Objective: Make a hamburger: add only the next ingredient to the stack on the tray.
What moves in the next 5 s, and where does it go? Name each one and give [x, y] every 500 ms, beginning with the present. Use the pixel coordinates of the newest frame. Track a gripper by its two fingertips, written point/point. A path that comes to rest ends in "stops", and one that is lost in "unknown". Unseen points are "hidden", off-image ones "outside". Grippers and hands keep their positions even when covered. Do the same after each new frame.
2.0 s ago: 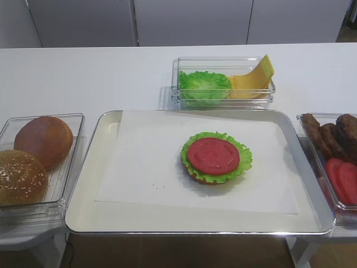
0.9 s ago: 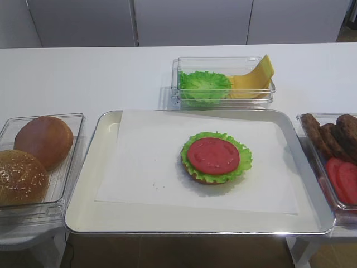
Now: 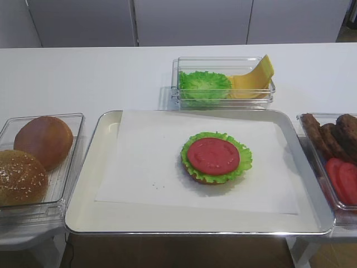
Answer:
brown meat patty: [317, 136] [317, 136] [317, 136] [317, 136] [317, 136] [317, 136] [318, 136] [321, 132] [321, 119] [318, 99] [262, 114]
robot's right gripper: outside outside [329, 81]/outside [300, 117]/[326, 114] [296, 127]/[317, 123] [302, 128]/[317, 125] [303, 133]/[318, 130] [308, 131]/[317, 129] [315, 116]/[323, 114] [319, 81]/[329, 80] [252, 104]/[261, 102]

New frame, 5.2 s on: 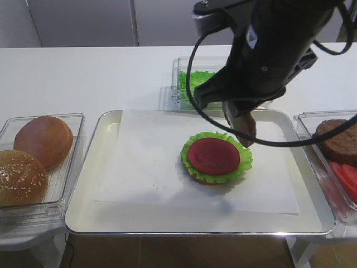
brown meat patty: [240, 121] [232, 129] [232, 130] [229, 133] [227, 137] [221, 148] [214, 158] stops
robot's right gripper: [234, 111]/[242, 108] [226, 122]/[233, 119] [225, 123]/[232, 119] [222, 125]/[229, 122] [216, 138]/[235, 128] [209, 147]/[236, 135] [200, 158]/[233, 142] [267, 104]/[302, 102] outside outside outside

